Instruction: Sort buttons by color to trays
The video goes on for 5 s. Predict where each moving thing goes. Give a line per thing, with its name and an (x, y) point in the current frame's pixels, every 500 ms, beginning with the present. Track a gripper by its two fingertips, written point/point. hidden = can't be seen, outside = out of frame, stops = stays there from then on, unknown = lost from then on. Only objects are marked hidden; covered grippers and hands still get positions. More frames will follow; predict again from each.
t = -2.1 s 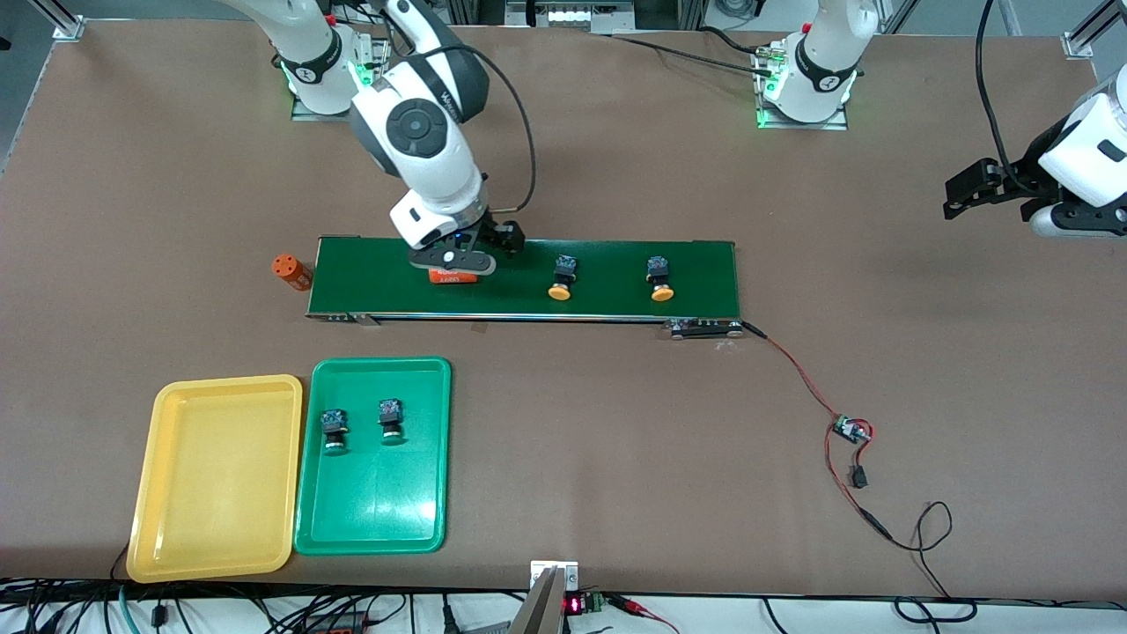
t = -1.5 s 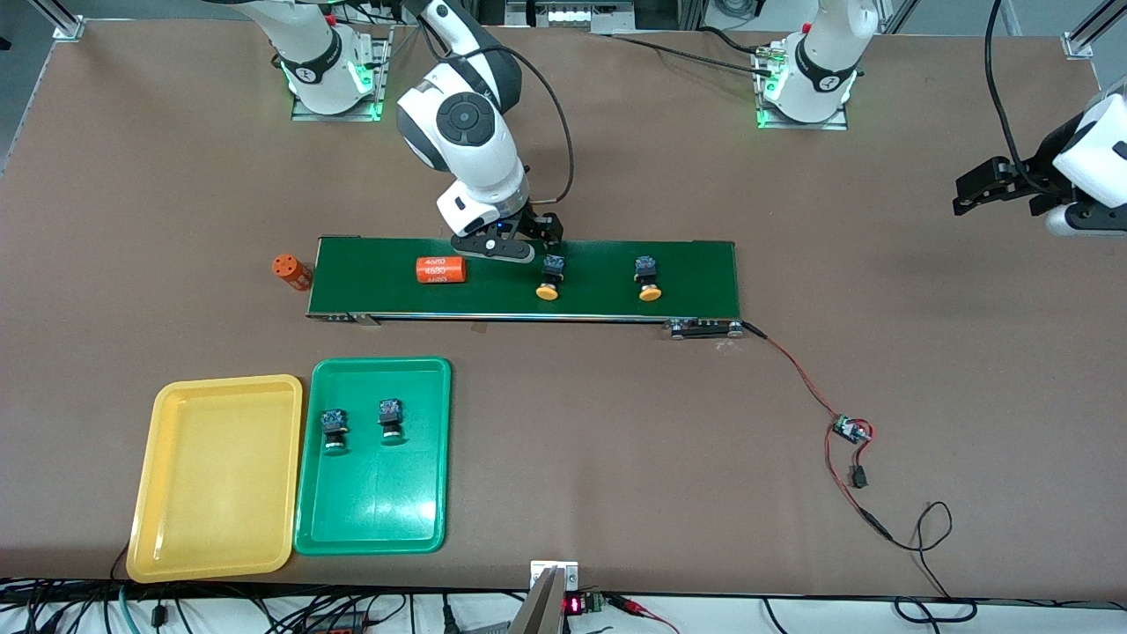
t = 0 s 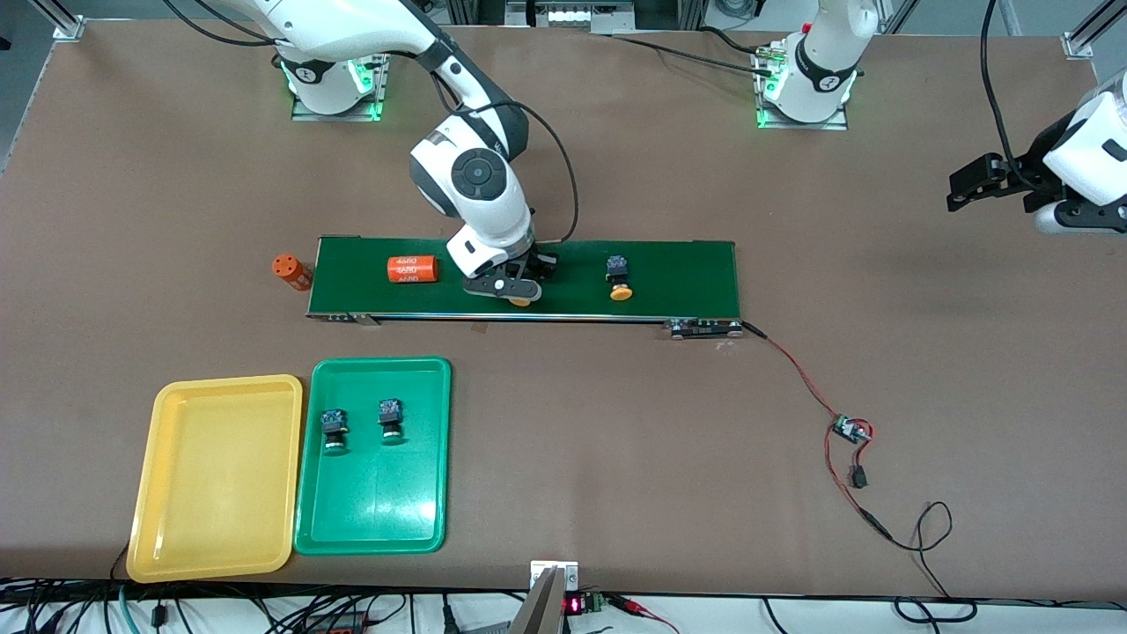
yellow-capped push button: (521, 284) (486, 319) (381, 370) (312, 385) (246, 398) (223, 411) (216, 416) stops
yellow-capped push button: (618, 278) (608, 277) (598, 276) (588, 276) (577, 276) (568, 276) (558, 276) (547, 276) (537, 276) (528, 276) (519, 276)
orange cylinder: (412, 269) (402, 269) (392, 268) (381, 268) (371, 268) (362, 268) (352, 268) (342, 268) (333, 268) hidden hidden
robot's right gripper: (516, 278)/(536, 280) (484, 310)/(505, 311) (374, 362)/(397, 358) (288, 379)/(311, 370) (232, 394)/(253, 386) (217, 410)/(238, 402) (201, 416)/(228, 406) (190, 418)/(238, 400) (221, 382)/(270, 372) (304, 303)/(353, 303) (414, 244)/(462, 249)

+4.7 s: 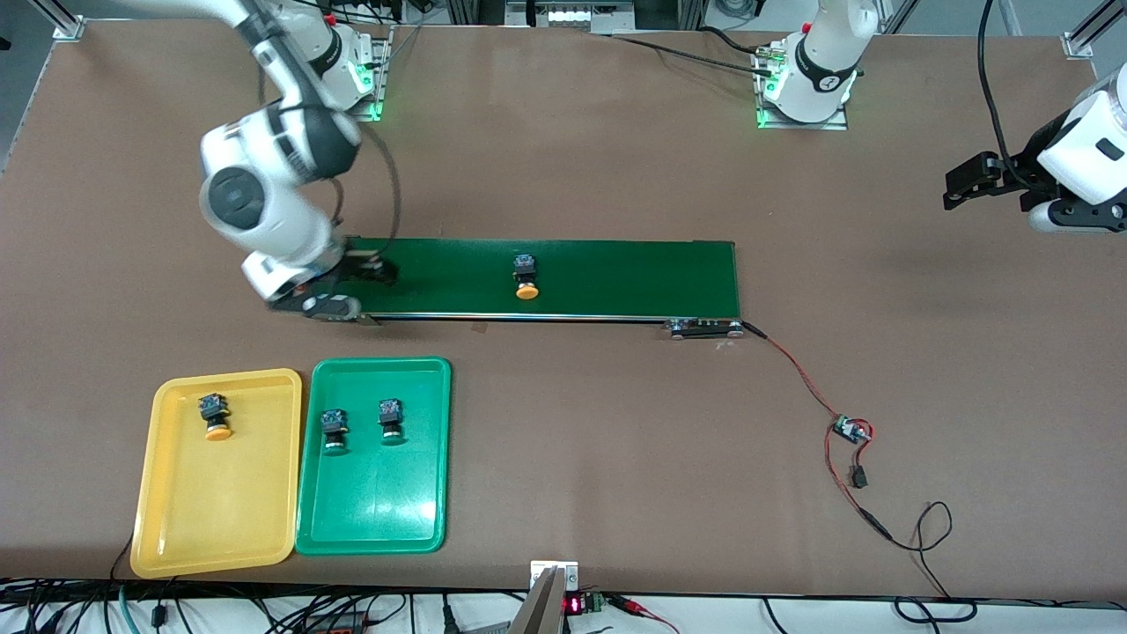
yellow-capped push button: (525, 276) (516, 276) (507, 276) (497, 276) (489, 276) (478, 283) (437, 321) (358, 364) (300, 385) (259, 400) (239, 414)
orange cylinder: hidden hidden (286, 292) (247, 327) (202, 342) (163, 354) (139, 361) (126, 365) stops
robot's right gripper: (342, 277)/(391, 281) (437, 236)/(485, 240) (463, 241)/(510, 241) (459, 263)/(504, 262) (464, 269)/(505, 269) (469, 278)/(489, 278) (429, 316)/(451, 315) (344, 362)/(368, 360) (283, 386)/(307, 382) (245, 401)/(269, 398) (223, 415)/(246, 411)

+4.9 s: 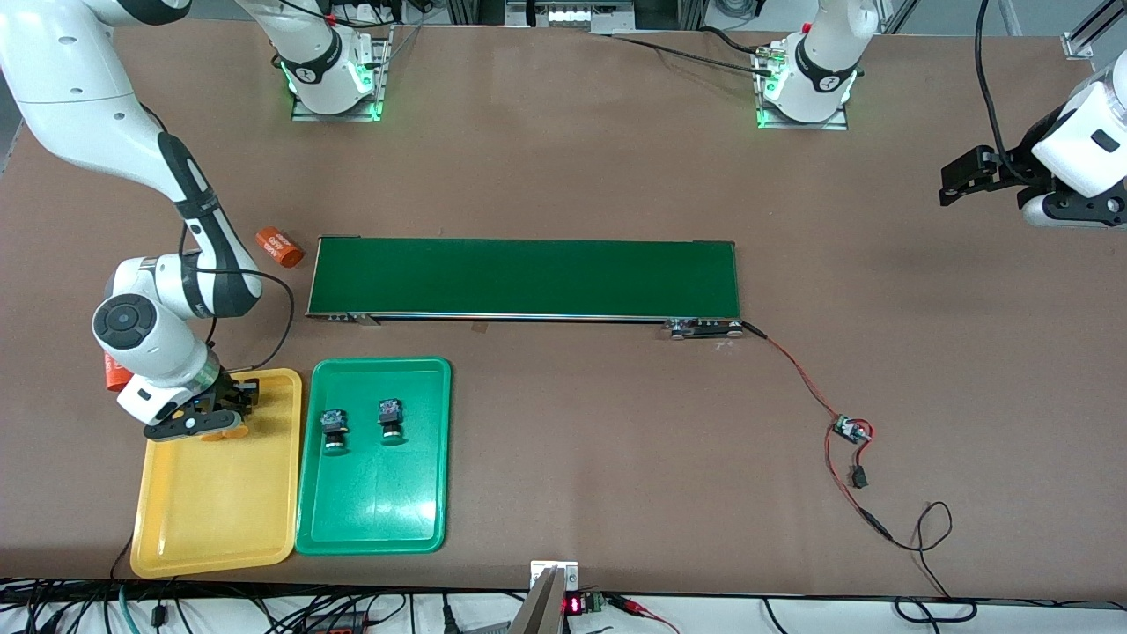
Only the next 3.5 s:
robot's right gripper: (223, 413)/(246, 410) (218, 418)/(255, 412) (211, 412)/(263, 404) (191, 351)/(249, 345) (131, 287)/(198, 280) (89, 224)/(160, 220) (107, 212)/(178, 207) (100, 214)/(170, 210)

